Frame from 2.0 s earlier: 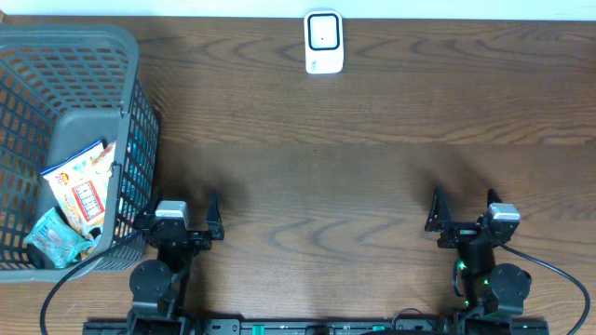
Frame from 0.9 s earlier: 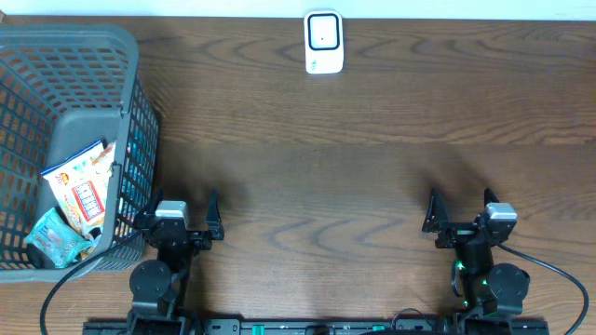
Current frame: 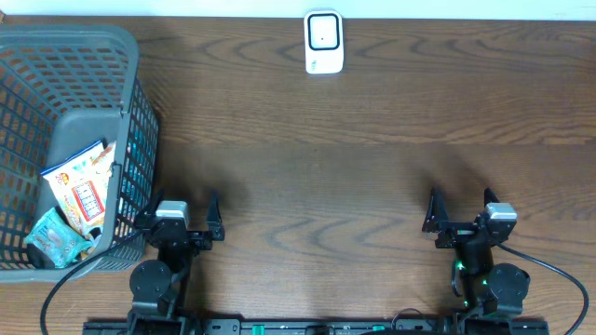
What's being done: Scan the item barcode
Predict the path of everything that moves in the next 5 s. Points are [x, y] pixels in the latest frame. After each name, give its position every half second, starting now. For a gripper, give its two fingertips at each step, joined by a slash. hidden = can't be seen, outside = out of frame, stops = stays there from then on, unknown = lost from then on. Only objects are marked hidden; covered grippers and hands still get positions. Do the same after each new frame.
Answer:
robot's left gripper: [164, 190]/[214, 193] [173, 192]/[222, 198] [175, 188]/[225, 198] [192, 184]/[240, 201] [189, 157]/[239, 173] [170, 114]/[224, 115] [58, 106]/[112, 70] [7, 147]/[35, 94] [66, 184]/[71, 136] [107, 188]/[112, 145] [109, 177]/[111, 155]

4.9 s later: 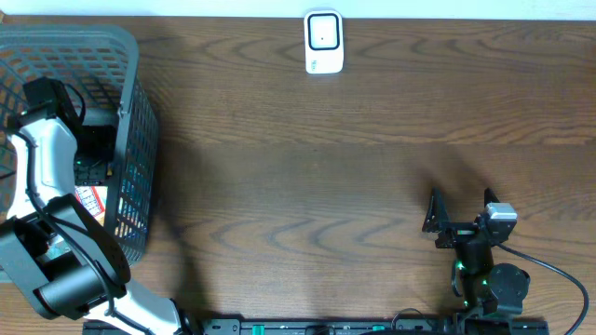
small orange tissue pack: hidden hidden [118, 122] [209, 149] [300, 176] [341, 188] [346, 189] stops
robot's left gripper: [109, 179]/[112, 150] [106, 162]/[106, 159] [13, 95]/[14, 91] [239, 135]/[243, 134] [316, 178]/[319, 179] [329, 172]/[360, 182] [271, 98]/[321, 109] [15, 126]/[50, 76] [51, 177]/[84, 139] [87, 214]/[120, 182] [99, 205]/[102, 203]

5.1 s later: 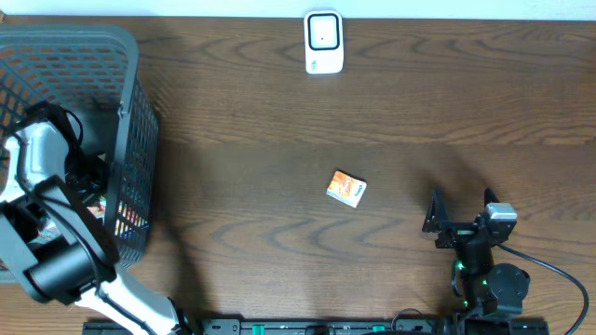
yellow snack bag with blue edges: [87, 192] [48, 141] [143, 145] [237, 148] [268, 159] [292, 168] stops
light teal wipes packet: [58, 238] [68, 221] stops
robot's left gripper: [99, 201]/[102, 199] [24, 137]/[27, 133] [102, 98]/[106, 96] [251, 154]/[254, 155] [292, 166]/[294, 166] [267, 112]/[315, 121] [54, 96]/[111, 60] outside/[19, 127] [40, 231]/[63, 188] [52, 236]/[74, 195] [72, 230]/[79, 213]

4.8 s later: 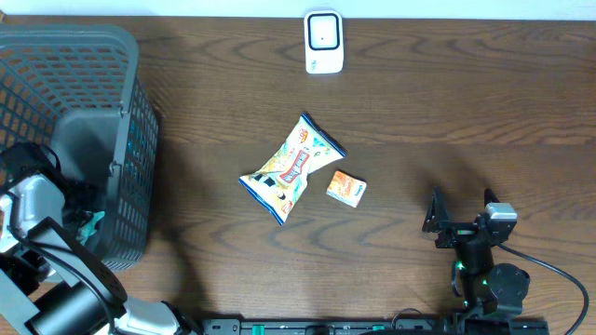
light teal wipes packet: [68, 221] [70, 218] [44, 106] [192, 112] [353, 146] [366, 158] stops
robot's left gripper: [66, 242]/[84, 204] [74, 223]/[78, 214] [28, 96]/[32, 86] [236, 118]/[245, 117] [351, 151]/[360, 154] [346, 150]/[385, 161] [168, 82]/[232, 74] outside/[44, 76] [74, 152]/[117, 132] [85, 157]/[128, 146] [92, 163]/[133, 153]

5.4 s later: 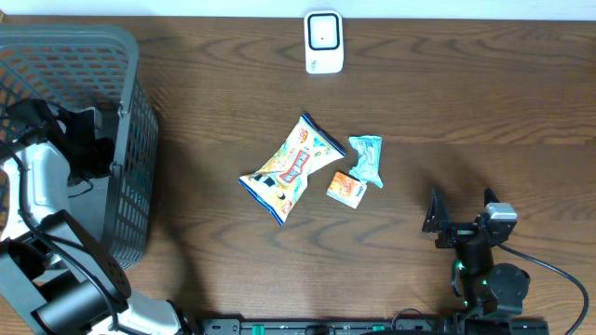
blue mouthwash bottle: [132, 160] [124, 157] [110, 152] [82, 130] [70, 90] [224, 94] [346, 128] [376, 161] [396, 181] [401, 184] [401, 184]
robot's left gripper: [94, 166]/[135, 156] [97, 173]/[133, 162] [109, 165]/[121, 161] [78, 132]/[92, 126] [44, 84]/[63, 78] [248, 90]/[262, 95] [361, 134]/[372, 139] [382, 150]/[402, 159] [330, 103]/[369, 117] [187, 22]/[259, 43] [88, 75]/[181, 92]

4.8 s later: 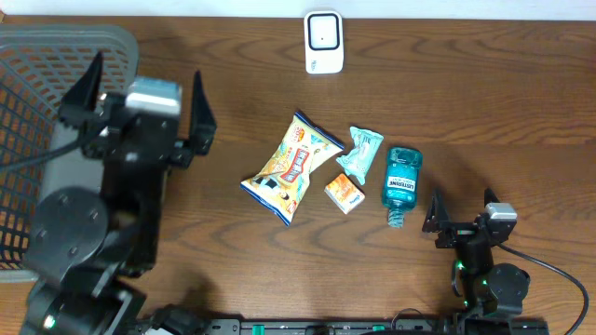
robot's left gripper: [103, 59]/[192, 76] [109, 89]/[197, 117] [56, 118]/[158, 138] outside/[118, 251] [13, 281]/[121, 271] outside/[105, 252] outside/[41, 224] outside/[20, 270] outside/[18, 289] [12, 228]/[76, 221] [87, 200]/[141, 184]
robot's right gripper: [436, 189]/[484, 190] [436, 189]/[484, 190] [436, 189]/[484, 190] [436, 189]/[484, 190] [436, 189]/[484, 190] [400, 208]/[428, 197] [379, 240]/[393, 218] [385, 248]/[398, 218] [398, 224]/[425, 214] [423, 191]/[467, 192] [408, 181]/[451, 180]

